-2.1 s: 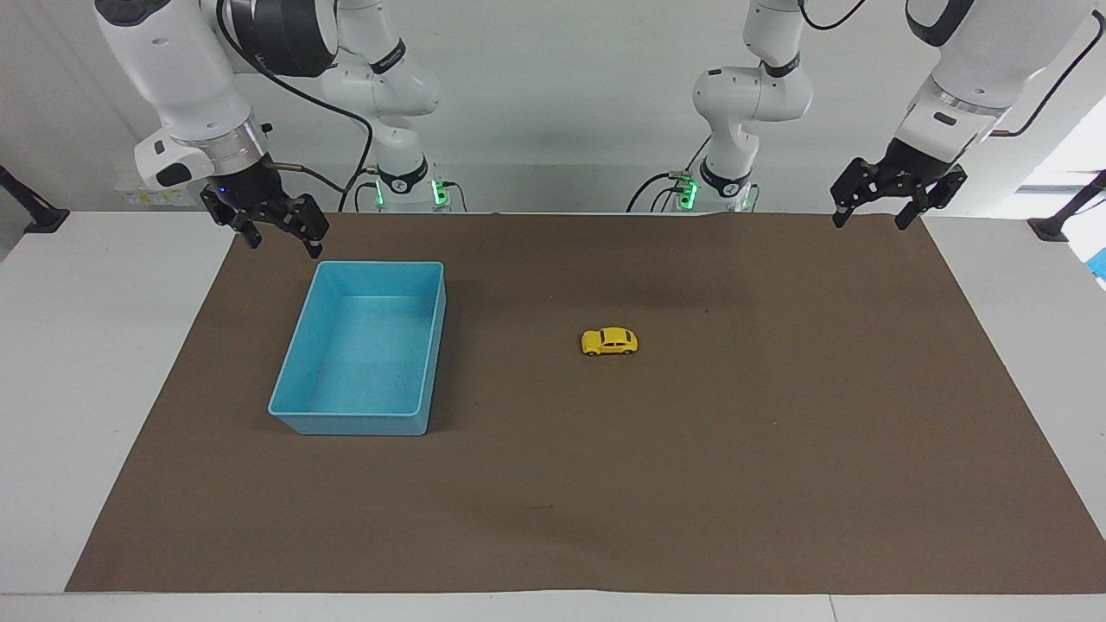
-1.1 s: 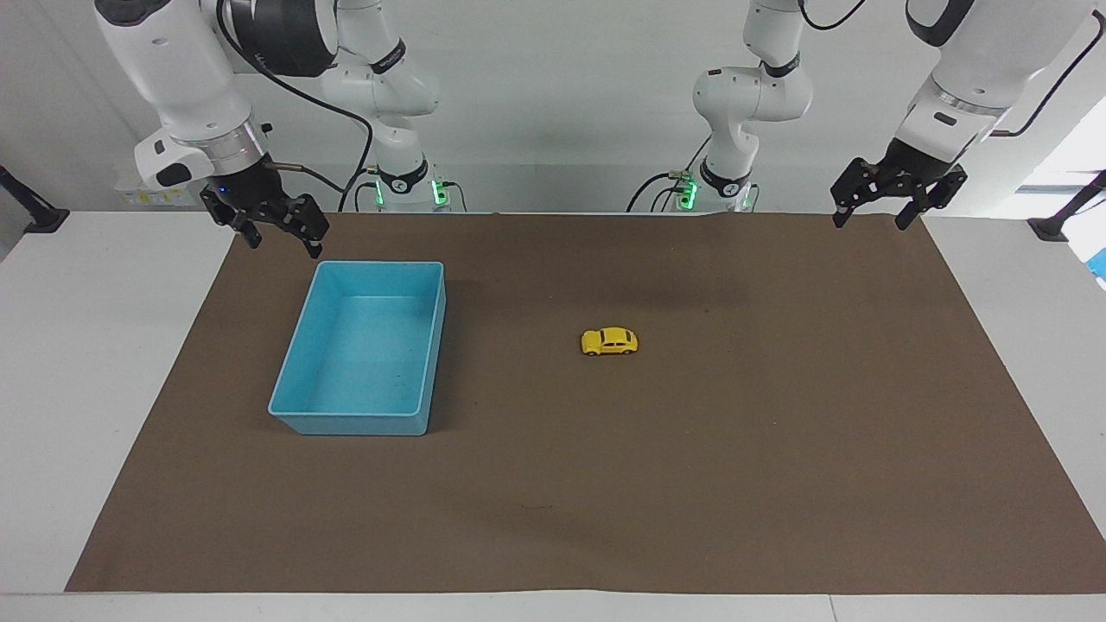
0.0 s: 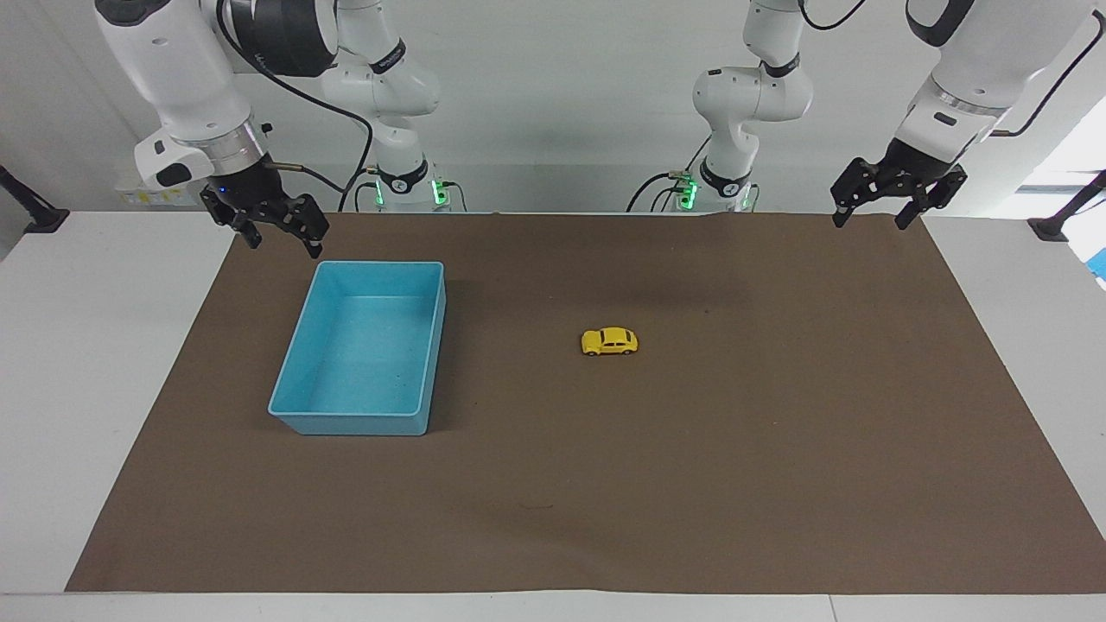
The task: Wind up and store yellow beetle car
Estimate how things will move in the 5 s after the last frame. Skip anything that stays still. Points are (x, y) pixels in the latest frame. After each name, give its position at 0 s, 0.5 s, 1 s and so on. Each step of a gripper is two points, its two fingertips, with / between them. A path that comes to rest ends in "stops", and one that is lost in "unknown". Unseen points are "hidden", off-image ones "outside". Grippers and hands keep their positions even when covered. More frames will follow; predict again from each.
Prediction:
robot's left gripper: (840, 222)/(899, 223) (843, 224)/(899, 223) (828, 252)/(870, 233) (795, 285)/(811, 249) (775, 312)/(771, 271) (775, 317)/(764, 274) (701, 329)/(684, 288) (633, 352)/(619, 313) (615, 350)/(604, 313) (614, 348)/(606, 324) (622, 346)/(617, 328)

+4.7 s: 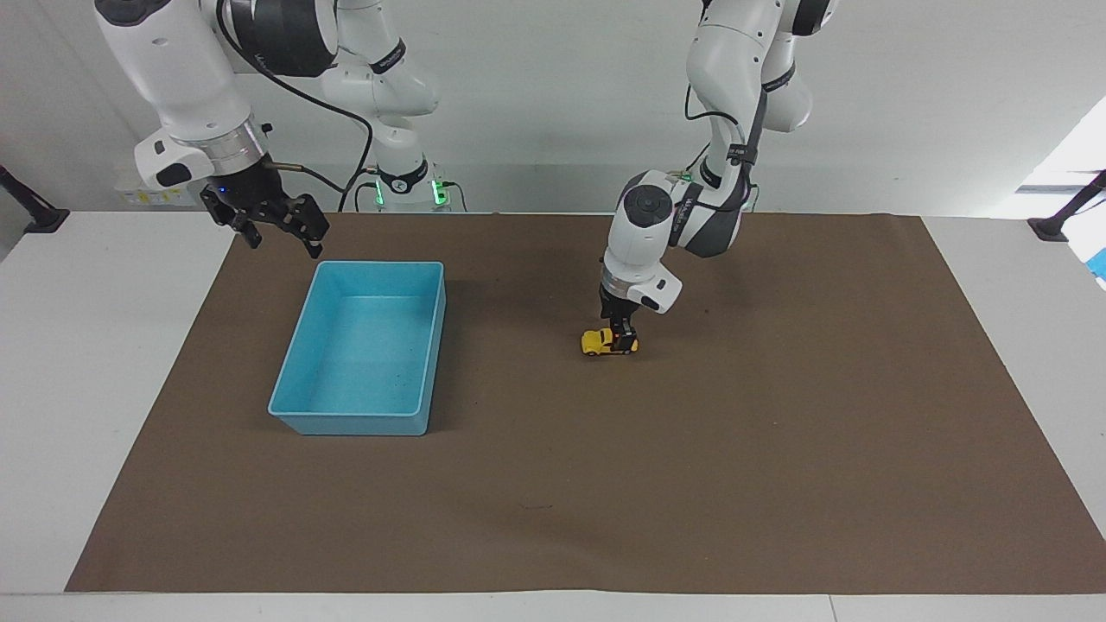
yellow toy beetle car: (608, 342) (631, 339) (664, 342) (690, 344) (695, 345) (646, 351) (526, 364) (470, 372) stops
robot's left gripper: (613, 346)/(608, 328) (636, 347)/(632, 329) (683, 352)/(677, 334) (709, 354)/(703, 335) (720, 368)/(708, 334) (730, 372)/(715, 331) (734, 378)/(718, 336) (732, 381)/(722, 339) (766, 382)/(759, 339) (827, 356)/(822, 318) (825, 334)/(845, 306)
robot's right gripper: (257, 243)/(314, 253) (257, 243)/(314, 253) (257, 243)/(314, 253) (257, 243)/(314, 253) (257, 243)/(314, 253) (258, 243)/(314, 254) (272, 237)/(318, 259) (307, 232)/(330, 268) (372, 264)/(379, 306) (422, 309)/(416, 353) (449, 329)/(437, 372)

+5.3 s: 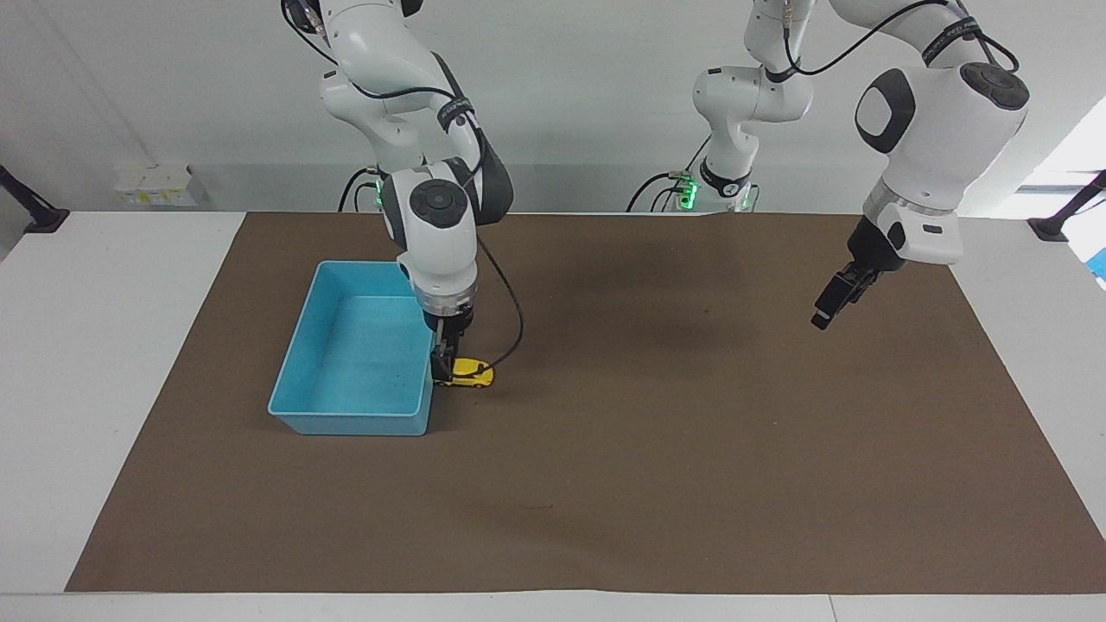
yellow toy beetle car: (463, 373) (463, 373) (466, 371) (480, 360) (480, 345) (441, 320) (414, 316) (387, 323) (367, 330) (367, 333) (376, 336)
robot's left gripper: (822, 314)/(858, 295) (831, 270)/(881, 266) (841, 233)/(897, 231) (840, 229)/(896, 227) (845, 225)/(901, 222) stops
robot's right gripper: (459, 343)/(450, 384) (466, 351)/(461, 391) (466, 362)/(464, 385) (487, 349)/(487, 368) (485, 328)/(490, 346) (438, 311)/(452, 328) (382, 306)/(403, 318) (363, 314)/(387, 320) (352, 323)/(376, 324) (366, 331)/(389, 332) (365, 332)/(387, 331)

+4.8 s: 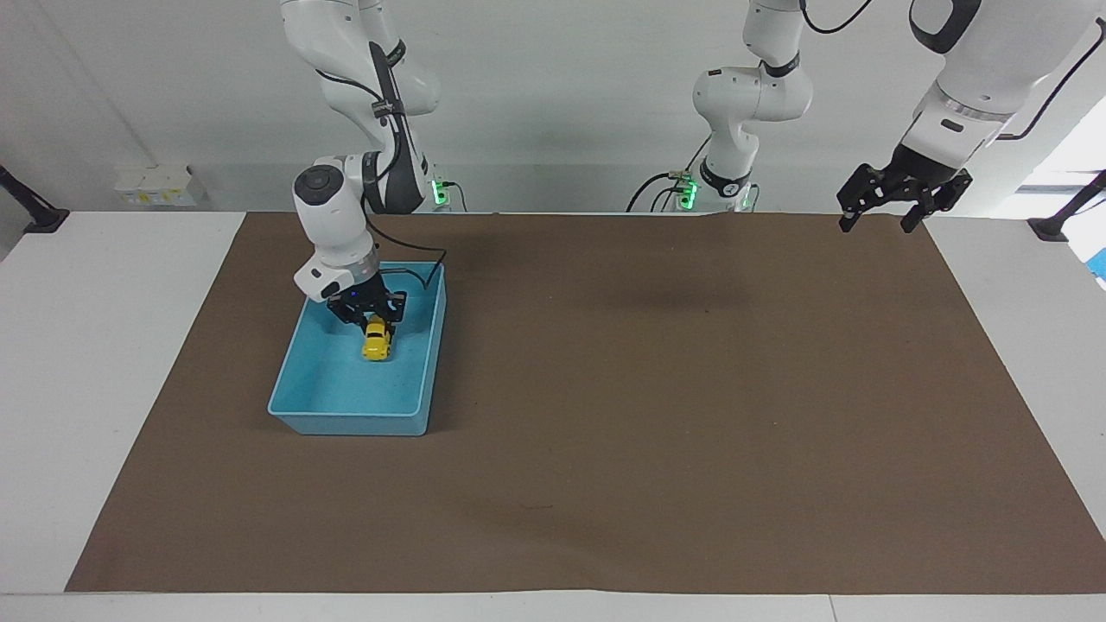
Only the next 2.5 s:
robot's right gripper: (368, 332)/(390, 332) (357, 329)/(394, 328) (341, 319)/(391, 317) (294, 297)/(350, 298) (280, 245)/(339, 252) (268, 218)/(331, 221)

